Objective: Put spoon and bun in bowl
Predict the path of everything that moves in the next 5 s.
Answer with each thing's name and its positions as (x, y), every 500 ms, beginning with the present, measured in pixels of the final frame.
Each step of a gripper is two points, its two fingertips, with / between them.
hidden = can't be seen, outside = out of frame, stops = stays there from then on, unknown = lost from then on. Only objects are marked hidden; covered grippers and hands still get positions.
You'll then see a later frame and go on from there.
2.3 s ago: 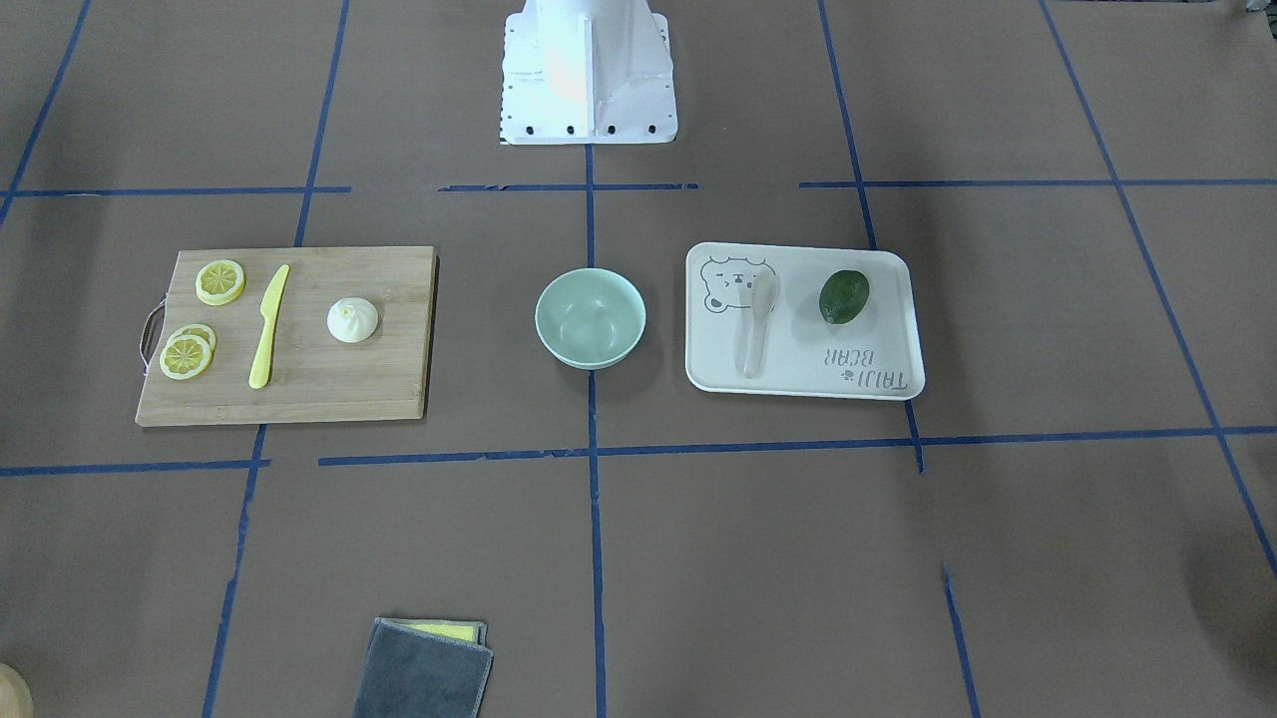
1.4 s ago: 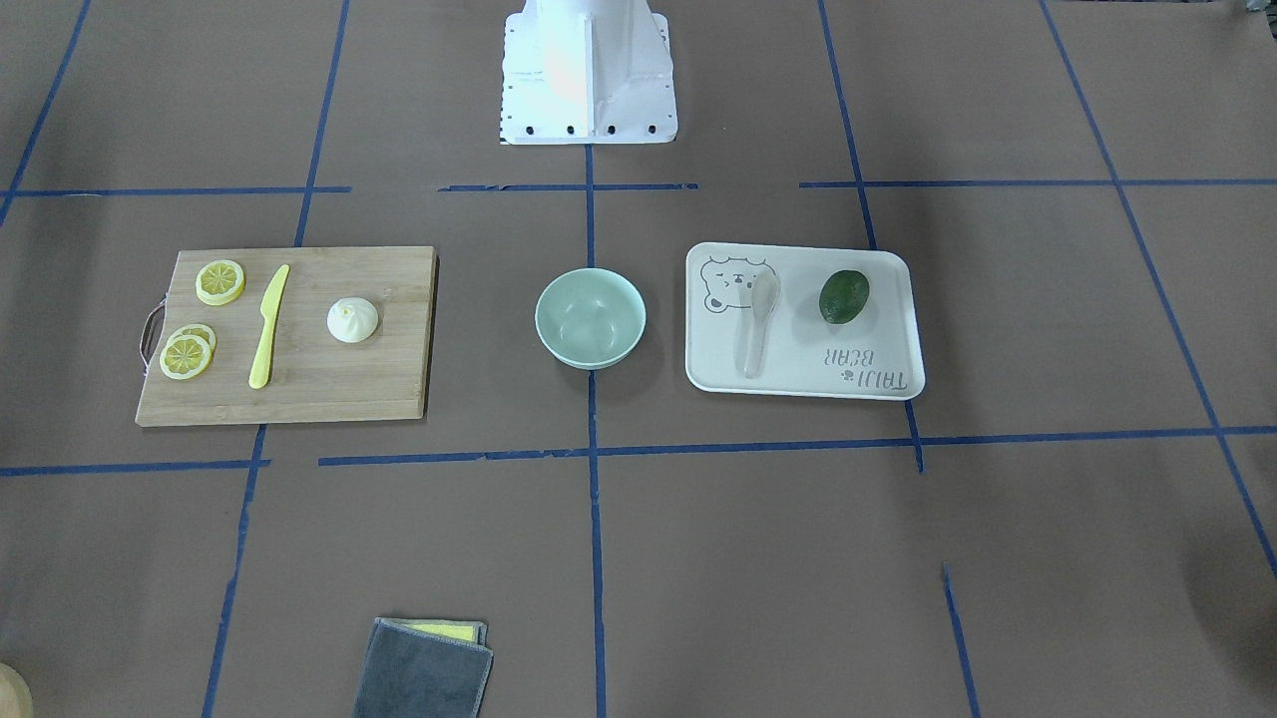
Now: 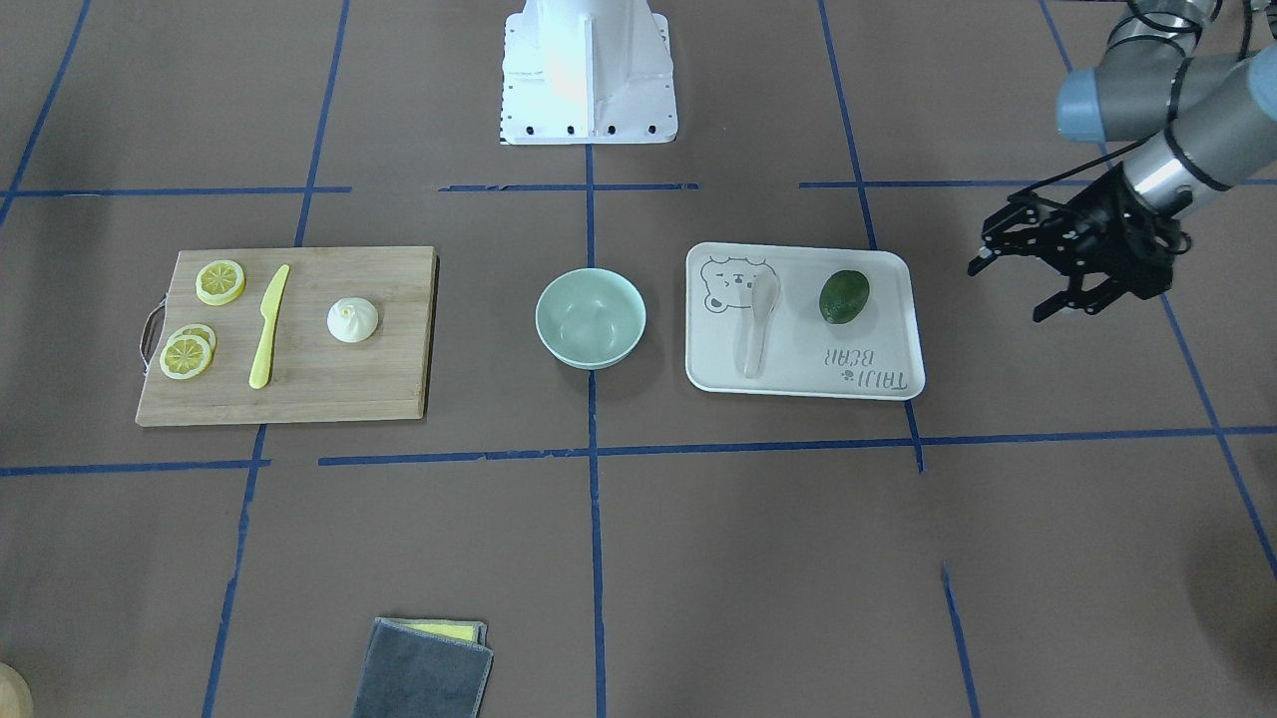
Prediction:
white spoon: (756, 321) (756, 321) (756, 321) (756, 321) (754, 324) (721, 328) (632, 335) (583, 339) stops
robot's left gripper: (1034, 316)/(973, 274) (833, 340)/(772, 311) (780, 345)/(724, 321) (779, 349)/(731, 330) (762, 345)/(751, 340) (733, 343)/(722, 339) (633, 344)/(620, 339) (576, 347)/(564, 341) (586, 357)/(560, 344) (646, 370)/(579, 338) (762, 356)/(690, 320)
robot's right gripper: outside outside outside outside outside outside outside outside outside (9, 287)/outside (231, 326)/(161, 331)

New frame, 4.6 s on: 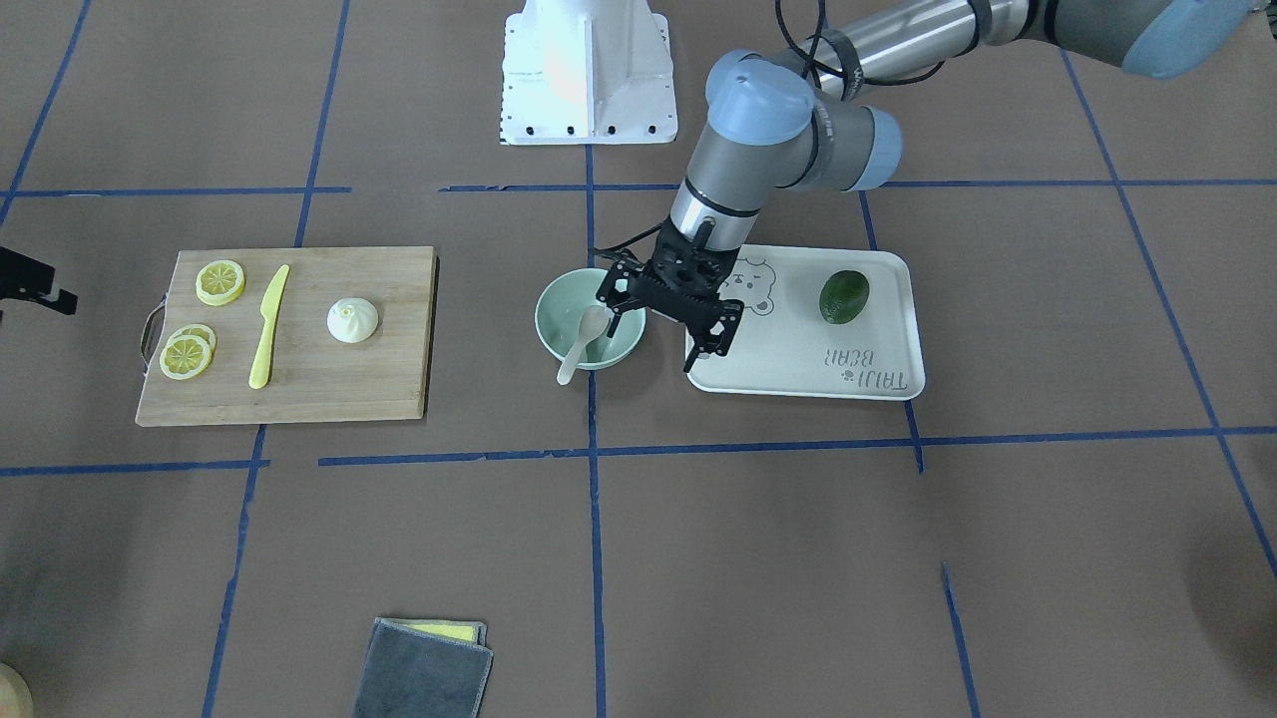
white round bun: (353, 319) (353, 319) (353, 319) (354, 319) (355, 320) (357, 321) (366, 323) (396, 325) (484, 323) (554, 319) (568, 311)
robot's left gripper: (681, 367)/(612, 335) (803, 352)/(729, 317) (886, 345)/(811, 310) (888, 339)/(813, 303) (896, 332)/(820, 296) (897, 330)/(821, 295) (896, 330)/(820, 295) (897, 330)/(821, 295) (907, 326)/(830, 291) stops
robot's right gripper: (67, 306)/outside (287, 320)/(217, 325) (362, 311)/(294, 314) (375, 314)/(308, 316) (377, 317)/(315, 318) (383, 319)/(326, 321) (372, 323)/(357, 323) (399, 323)/(385, 323) (493, 323)/(482, 322) (576, 315)/(556, 313) (600, 307)/(558, 301)

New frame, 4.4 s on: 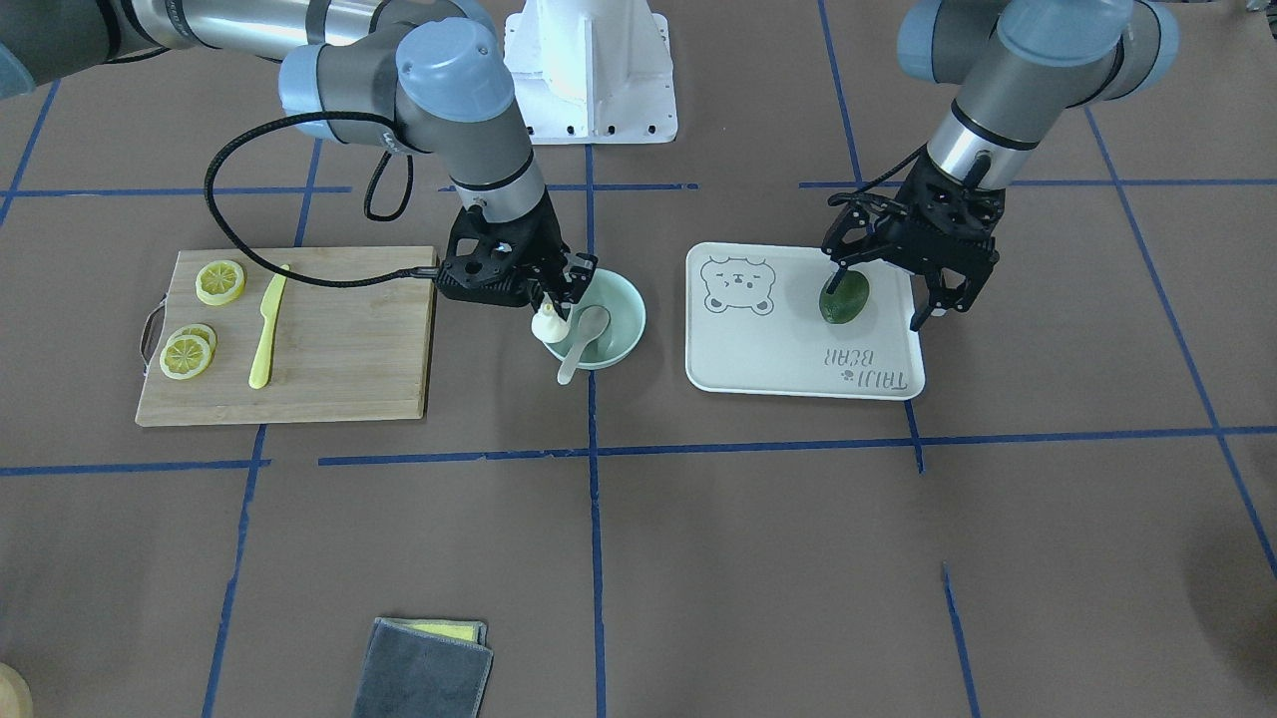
white round bun: (551, 321) (565, 313) (578, 305) (589, 299) stops
robot's left gripper: (910, 325)/(834, 291) (911, 326)/(835, 292) (913, 326)/(837, 292) (1027, 328)/(945, 297) outside/(1204, 294) outside outside outside outside/(1272, 229) outside outside
robot's right gripper: (563, 320)/(546, 318) (597, 308)/(558, 303) (607, 303)/(549, 296) (505, 310)/(435, 301) (241, 323)/(159, 325) outside outside outside stops

